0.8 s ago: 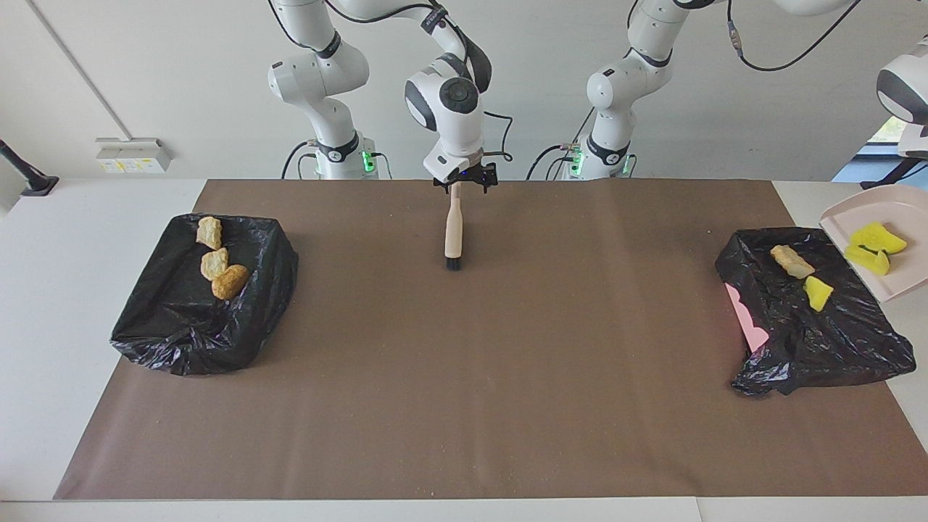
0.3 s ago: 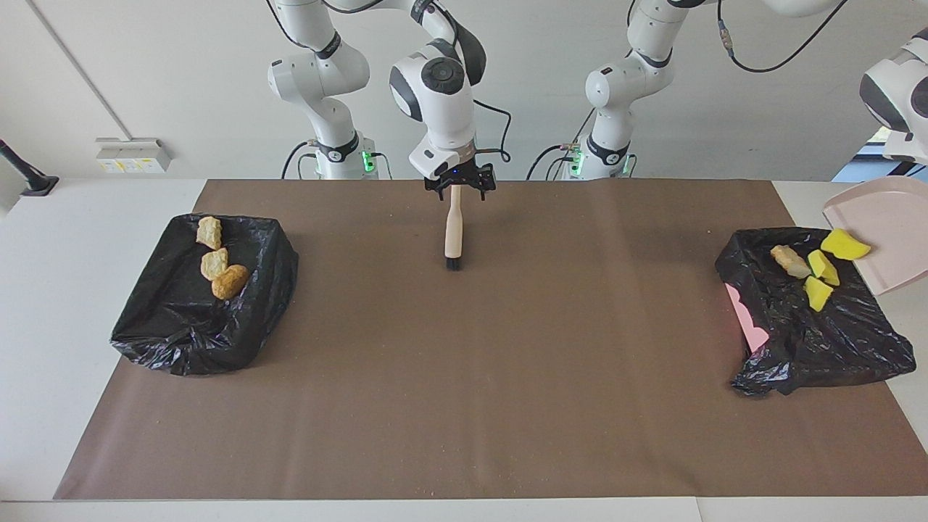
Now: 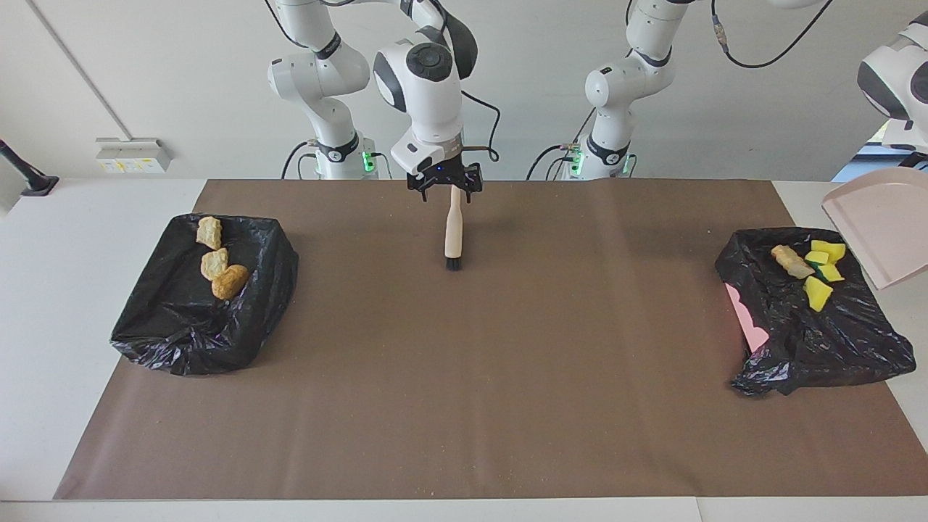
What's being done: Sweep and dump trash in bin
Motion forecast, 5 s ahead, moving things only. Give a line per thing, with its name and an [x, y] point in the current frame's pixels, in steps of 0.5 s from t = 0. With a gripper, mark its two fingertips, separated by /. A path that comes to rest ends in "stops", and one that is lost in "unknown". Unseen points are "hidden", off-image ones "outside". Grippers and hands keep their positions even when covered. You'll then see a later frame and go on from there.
pink dustpan: [889, 225] [847, 245] [765, 282] [661, 322] [559, 340] [492, 349] [458, 350] [449, 350] stops
robot's left gripper: outside outside [819, 225]/[833, 234] [685, 256]/[700, 261] [551, 279]/[565, 280] [483, 287]/[497, 287] [454, 292]/[467, 293] [441, 289]/[478, 293] [505, 275]/[548, 275] [609, 222]/[656, 224] [690, 169]/[742, 173]
robot's right gripper: [427, 199]/[466, 200] [369, 199]/[412, 200] [287, 200]/[334, 202] [217, 176]/[270, 176] [206, 173]/[260, 174] [207, 169]/[261, 169] stops

